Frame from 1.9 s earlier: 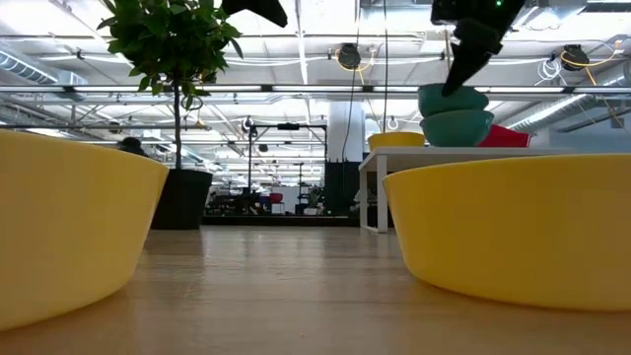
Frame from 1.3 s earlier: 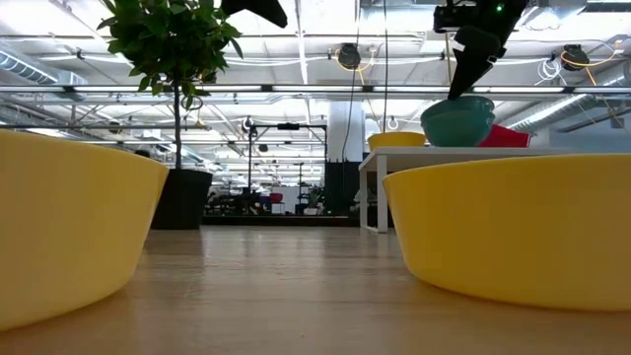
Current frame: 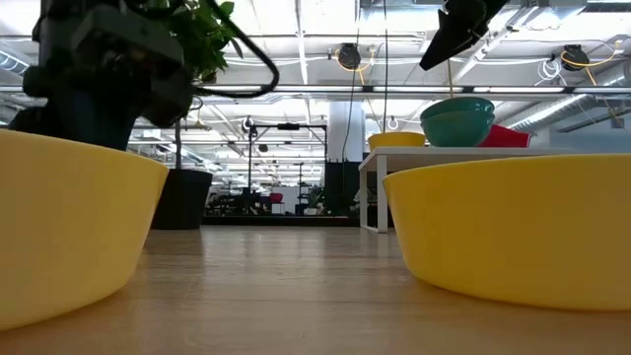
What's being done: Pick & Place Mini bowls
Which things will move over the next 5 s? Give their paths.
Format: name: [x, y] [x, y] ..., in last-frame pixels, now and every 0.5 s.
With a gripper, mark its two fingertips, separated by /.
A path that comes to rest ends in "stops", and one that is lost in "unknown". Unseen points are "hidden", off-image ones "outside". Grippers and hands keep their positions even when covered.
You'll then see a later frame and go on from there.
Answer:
yellow bowl: hidden [150, 207] [268, 174] [293, 191] [313, 206] [312, 211] [310, 216] [312, 219] [317, 218] [350, 97] [373, 84]
robot's left gripper: [87, 220]/[116, 204] [134, 208]/[133, 207] [282, 152]/[282, 152] [301, 167]/[301, 167] [338, 195]/[338, 194] [347, 153]/[356, 144] [294, 43]/[304, 5] outside outside outside outside
robot's right gripper: [421, 65]/[424, 67] [421, 65]/[423, 67] [415, 53]/[416, 57] [396, 32]/[397, 38] [399, 36]/[399, 42] [415, 50]/[414, 60] [387, 77]/[378, 85] [367, 173]/[351, 168] [349, 226]/[340, 217] [354, 108]/[354, 108] [374, 57]/[374, 57]

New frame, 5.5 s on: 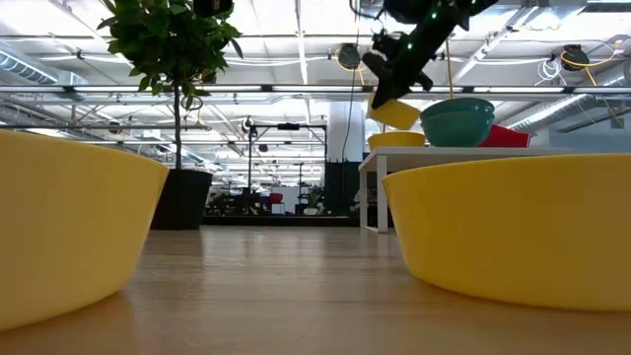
yellow bowl: [393, 110] [395, 128] stops
red bowl: hidden hidden hidden hidden hidden hidden hidden [324, 170] [335, 184] [349, 201] [363, 219]
robot's left gripper: outside outside outside [220, 16]/outside outside outside [48, 207]/[48, 207] [306, 157]/[306, 157] [386, 197]/[386, 197] [389, 192]/[402, 188] [373, 80]/[394, 49]
robot's right gripper: [374, 105]/[374, 105] [379, 124]/[379, 124] [376, 125]/[379, 125] [379, 75]/[386, 79] [396, 13]/[399, 23] outside/[404, 4] outside/[432, 5] outside outside outside outside

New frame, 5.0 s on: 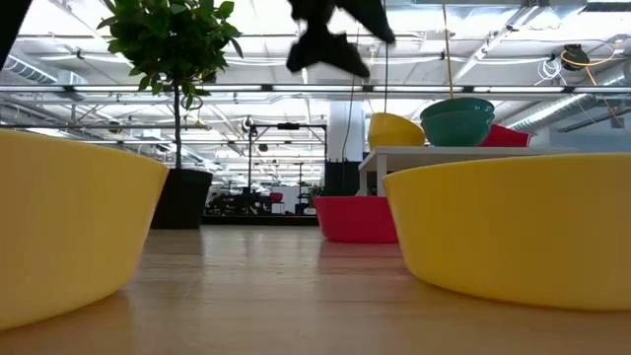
red bowl: [363, 219] [363, 219] [363, 219] [363, 219] [366, 168] [372, 82] [447, 37] [485, 79] [479, 106] [479, 114] [479, 118]
robot's left gripper: [373, 80]/[394, 49] outside outside outside outside outside outside outside outside outside outside
robot's right gripper: outside [402, 50]/[398, 56] [361, 122]/[354, 128] [380, 216]/[366, 212] [382, 221]/[382, 221] [377, 72]/[377, 72] [435, 31]/[435, 31] [466, 77]/[466, 77] [458, 112]/[458, 112] [466, 102]/[466, 102] [460, 119]/[460, 119]

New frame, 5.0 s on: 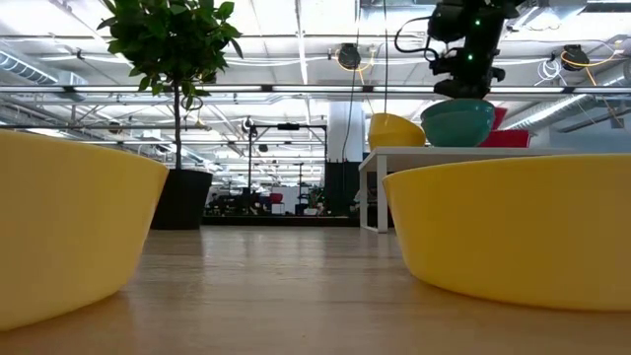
red bowl: [479, 118] [493, 121] [502, 126] [503, 136] stops
teal bowl: hidden hidden hidden hidden hidden hidden hidden hidden hidden [312, 202] [350, 212]
robot's left gripper: outside outside [255, 3]/outside outside outside outside outside outside [193, 216]/[193, 217] [331, 207]/[332, 208] [372, 213]/[373, 214]
robot's right gripper: [460, 119]/[460, 119] [480, 124]/[480, 124] [478, 124]/[482, 123] [480, 99]/[489, 99] [458, 63]/[464, 67] [450, 65]/[455, 69] [449, 64]/[455, 68] [449, 64]/[455, 68] [449, 64]/[455, 69] [448, 100]/[453, 103] [435, 88]/[438, 93]

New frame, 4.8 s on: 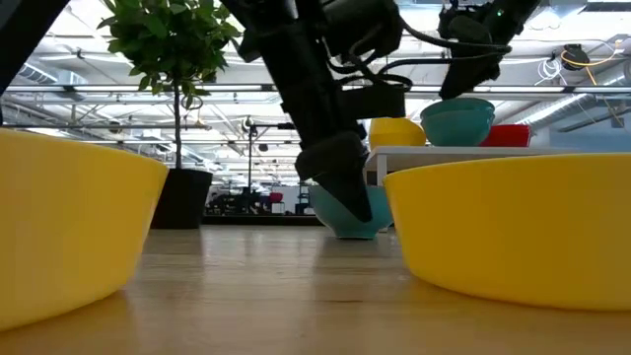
teal bowl: [353, 211] [345, 213] [342, 214] [344, 213] [347, 211] [349, 208] [378, 131] [412, 35] [429, 62] [445, 90] [458, 112]
robot's left gripper: [372, 213]/[372, 214] [366, 214]/[369, 217] [329, 113]/[341, 103] [258, 30]/[275, 1] outside outside stops
robot's right gripper: [440, 95]/[443, 99] [435, 82]/[437, 89] [438, 86]/[435, 93] [409, 76]/[396, 88] [399, 165]/[382, 164] [389, 214]/[376, 204] [382, 173]/[382, 173] [413, 23]/[413, 23] [445, 67]/[445, 67] [444, 103]/[444, 103] [439, 92]/[442, 92]

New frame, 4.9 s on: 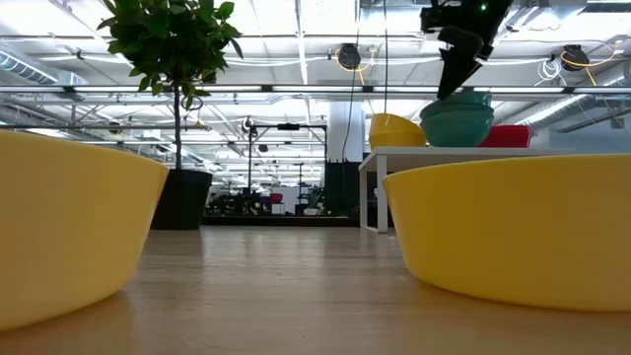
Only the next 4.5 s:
yellow bowl: [532, 231] [532, 231] [532, 231] [530, 212] [519, 116] [463, 46] [383, 56] [380, 107] [389, 118] [398, 130]
robot's left gripper: outside outside outside outside outside outside [256, 24]/[273, 5] [255, 42]/[270, 30] [254, 50]/[268, 39] [256, 48]/[270, 34]
robot's right gripper: [440, 98]/[442, 98] [461, 51]/[456, 61] [453, 47]/[431, 89] [462, 171]/[419, 188] [445, 213]/[439, 214] [386, 35]/[386, 35] [390, 52]/[390, 52] [385, 103]/[385, 103] [406, 105]/[406, 105] [404, 113]/[406, 113]

